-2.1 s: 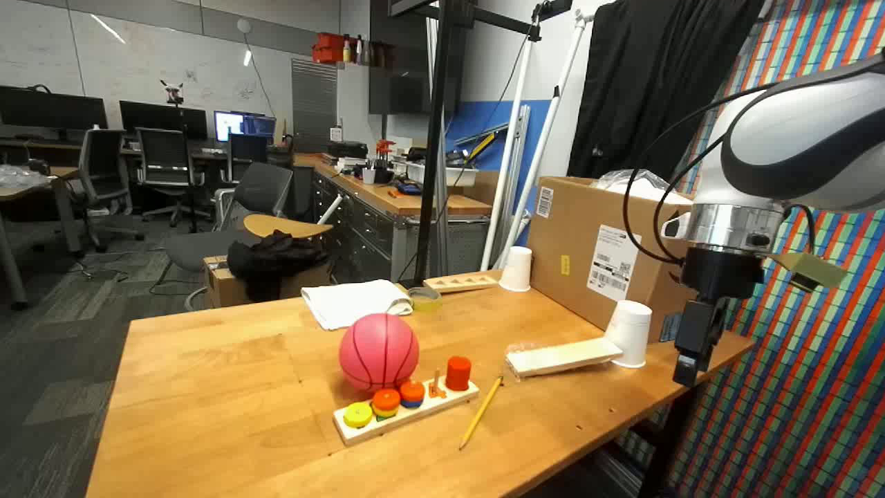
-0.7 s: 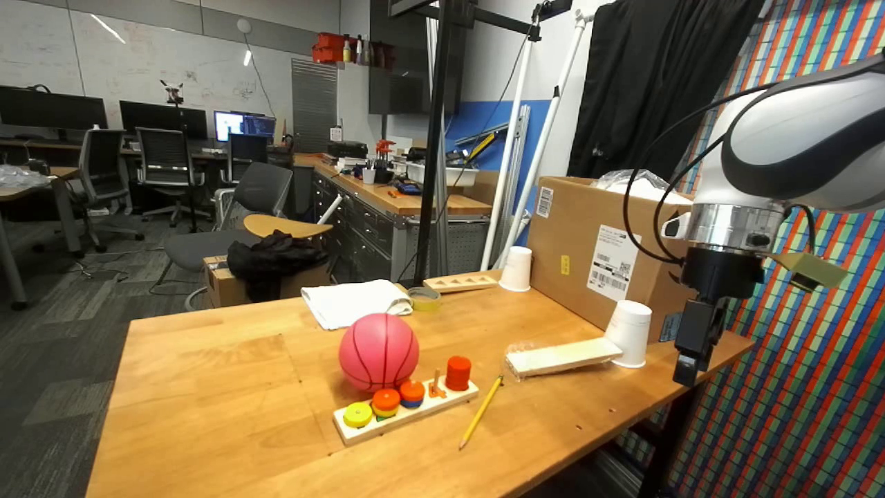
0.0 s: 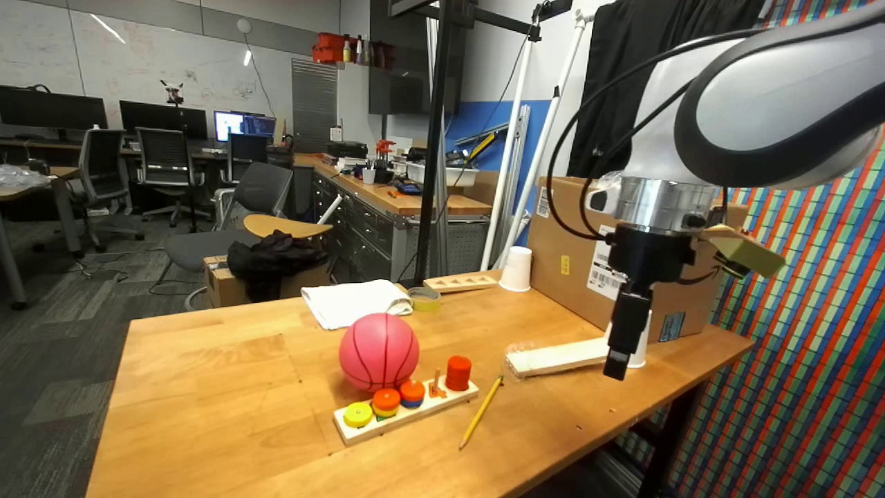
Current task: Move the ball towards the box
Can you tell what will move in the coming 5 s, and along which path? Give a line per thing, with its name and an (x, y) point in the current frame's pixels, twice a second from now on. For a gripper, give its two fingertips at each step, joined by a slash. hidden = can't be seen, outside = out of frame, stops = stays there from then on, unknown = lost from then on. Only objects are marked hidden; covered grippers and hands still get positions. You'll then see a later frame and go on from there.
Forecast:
pink basketball: (379, 353) (379, 353) (379, 353) (379, 353) (379, 353) (379, 353) (379, 353) (434, 336) (496, 323) (524, 319) (528, 319)
gripper: (623, 345)/(616, 375) (530, 323)/(524, 363) (436, 305)/(427, 350) (337, 278)/(329, 325) (275, 289)/(275, 336) (268, 326)/(272, 368) (316, 347)/(322, 380) (430, 306)/(433, 328) (543, 257)/(543, 277) (583, 232)/(582, 257) (542, 257)/(543, 289)

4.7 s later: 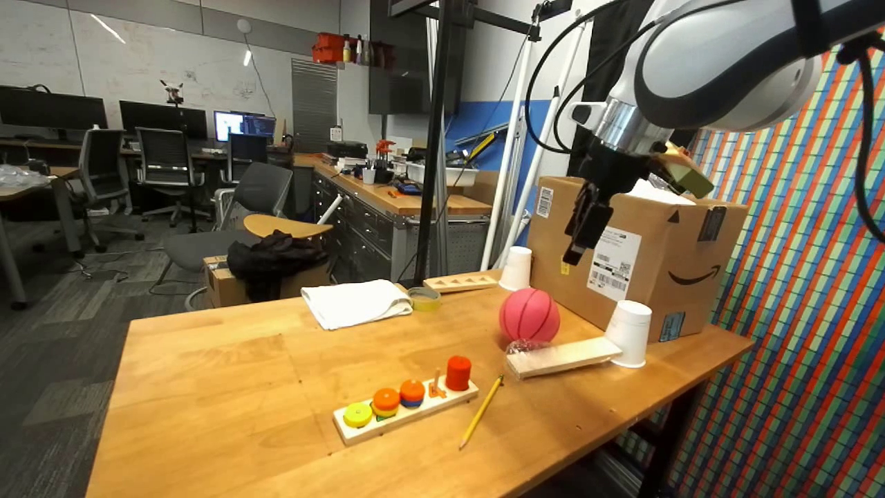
gripper: (572, 235)/(572, 261) (521, 288)/(523, 325) (506, 351)/(504, 387) (506, 345)/(496, 368) (527, 336)/(513, 353) (532, 281)/(507, 293) (548, 259)/(516, 277) (541, 291)/(506, 318) (517, 299)/(482, 333) (509, 330)/(475, 362) (491, 337)/(457, 361)

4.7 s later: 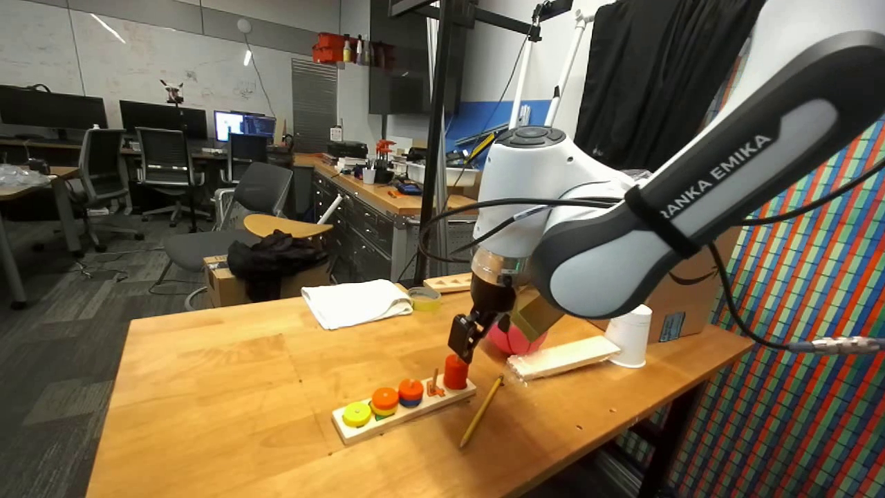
pink basketball: (517, 325) (527, 321) (536, 318) (543, 315) (548, 314) (541, 317) (535, 320) stops
wooden ring stacking toy: (407, 398) (418, 390) (429, 381) (437, 375) stops
gripper: (501, 330)/(466, 359) (493, 334)/(460, 356) (524, 314)/(494, 334) (555, 287)/(525, 306) (560, 286)/(529, 307) (557, 261)/(528, 289) (561, 275)/(531, 304) (554, 307)/(518, 335) (524, 320)/(489, 349) (516, 325)/(486, 351) (505, 329)/(477, 352)

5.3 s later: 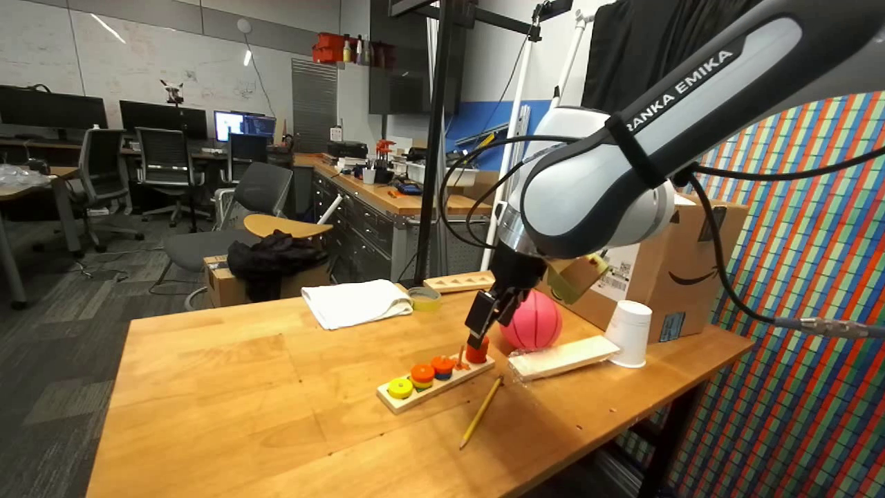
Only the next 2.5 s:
pink basketball: (531, 322) (534, 321) (537, 320) (552, 310) (580, 312) (578, 315)
gripper: (501, 324)/(475, 346) (501, 336)/(474, 356) (517, 339)/(491, 358) (562, 259)/(536, 277) (582, 221)/(551, 243) (577, 237)/(544, 261)

